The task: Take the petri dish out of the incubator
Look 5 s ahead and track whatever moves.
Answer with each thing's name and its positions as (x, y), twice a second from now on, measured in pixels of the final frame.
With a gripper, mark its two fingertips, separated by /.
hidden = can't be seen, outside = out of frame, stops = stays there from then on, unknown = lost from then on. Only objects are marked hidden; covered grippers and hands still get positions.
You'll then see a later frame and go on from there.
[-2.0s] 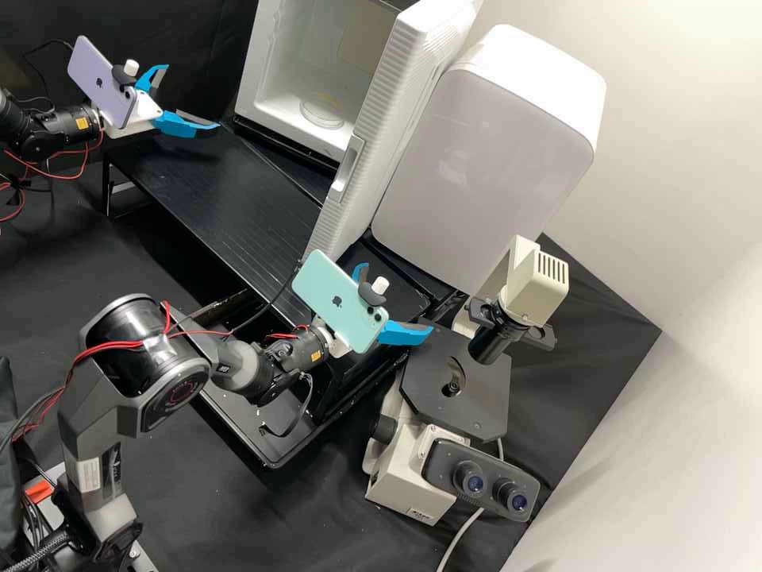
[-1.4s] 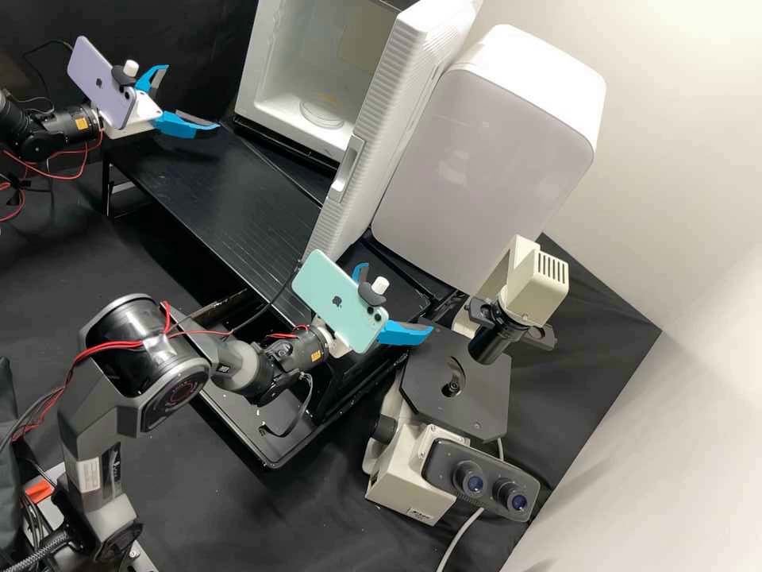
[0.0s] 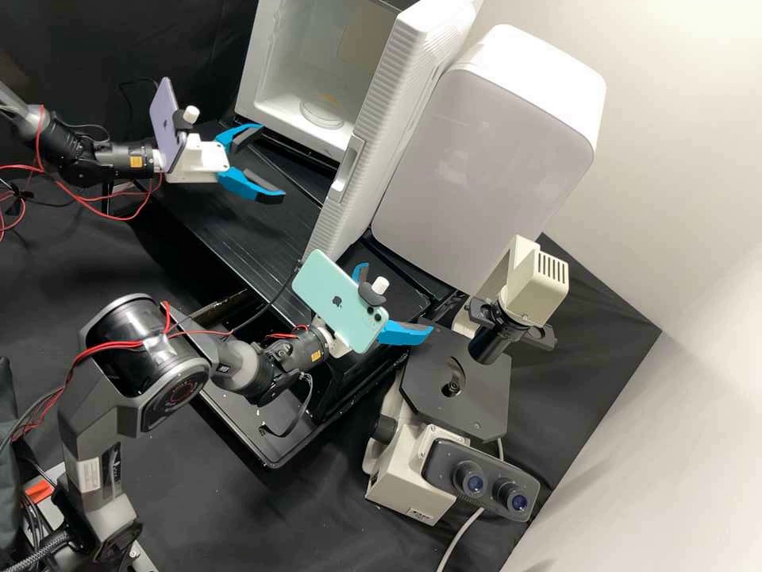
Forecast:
left gripper: (263, 125)/(286, 194) (275, 103)/(311, 161) (294, 97)/(331, 153) (292, 94)/(333, 144) (289, 91)/(336, 136) (289, 91)/(337, 134) (296, 95)/(337, 143) (294, 93)/(338, 140) (288, 87)/(336, 131) (289, 88)/(338, 129) (302, 94)/(350, 139)

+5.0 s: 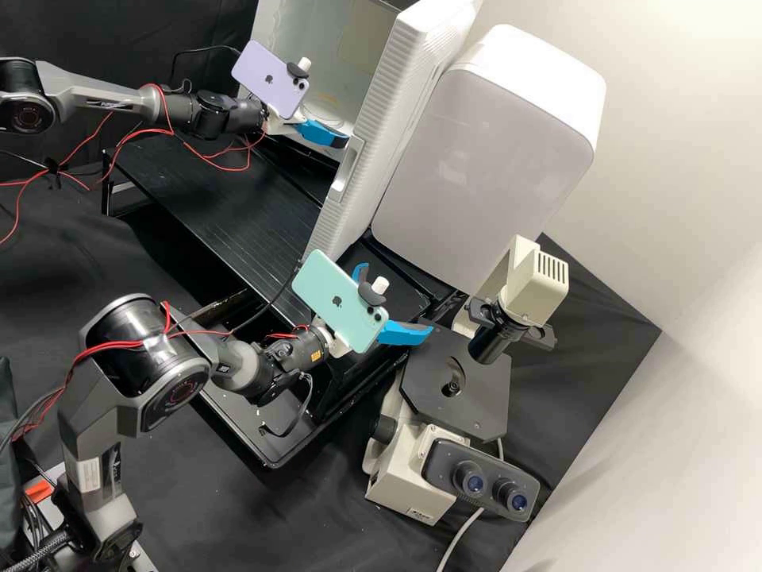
left gripper: (302, 94)/(350, 139) (301, 93)/(348, 135) (306, 96)/(347, 131) (311, 99)/(347, 128) (315, 102)/(347, 128) (318, 104)/(348, 129) stops

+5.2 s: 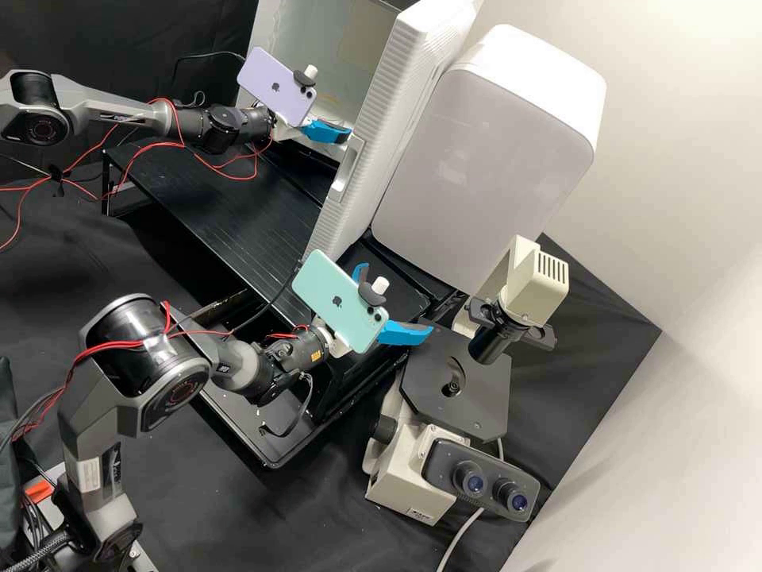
left gripper: (323, 106)/(351, 131) (324, 105)/(352, 131) (326, 106)/(351, 129) (323, 105)/(349, 128) (319, 103)/(344, 127) (317, 102)/(342, 127) (318, 91)/(345, 117) (319, 85)/(346, 111) (319, 85)/(346, 111) (315, 98)/(341, 122) (315, 101)/(341, 127)

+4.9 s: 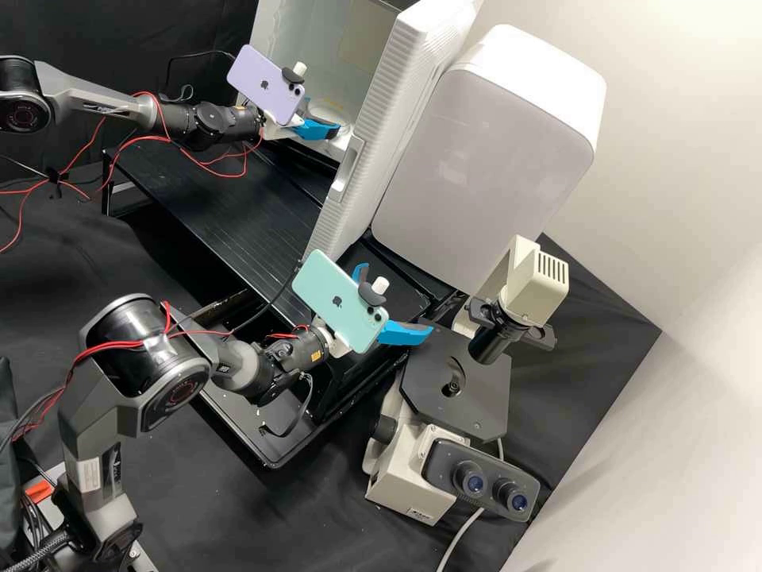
left gripper: (316, 101)/(341, 126) (313, 100)/(341, 127) (307, 95)/(343, 131) (304, 91)/(346, 137) (308, 94)/(351, 139) (311, 95)/(354, 142) (311, 95)/(354, 142) (311, 95)/(354, 138) (312, 94)/(353, 128) (313, 97)/(349, 126) (316, 98)/(346, 124)

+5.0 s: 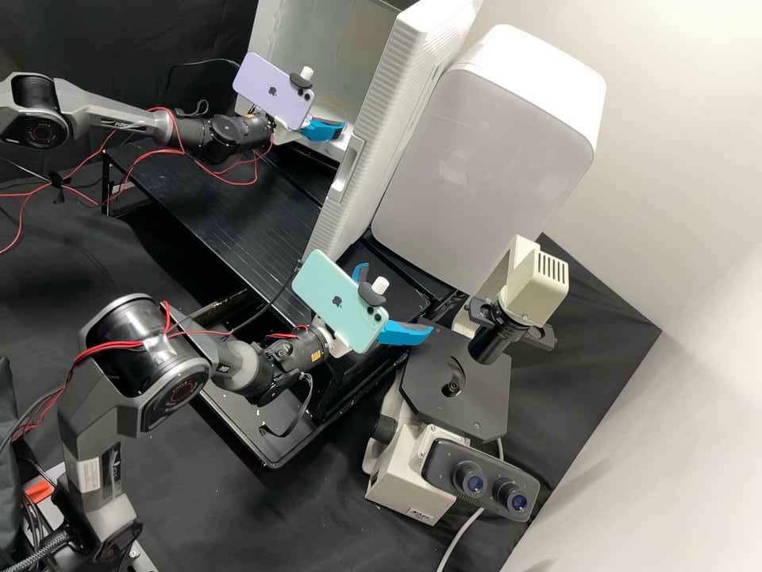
clear petri dish: (325, 112) (325, 112) (324, 112) (317, 113) (318, 105) (321, 100) (315, 112) (302, 130) (272, 148) (242, 181) (230, 193)
left gripper: (316, 98)/(346, 124) (317, 99)/(346, 124) (314, 100)/(344, 124) (305, 101)/(336, 125) (303, 91)/(337, 116) (304, 84)/(340, 110) (300, 94)/(334, 123) (288, 109)/(320, 143) (256, 124)/(286, 159) (229, 155)/(254, 194) (217, 166)/(239, 206)

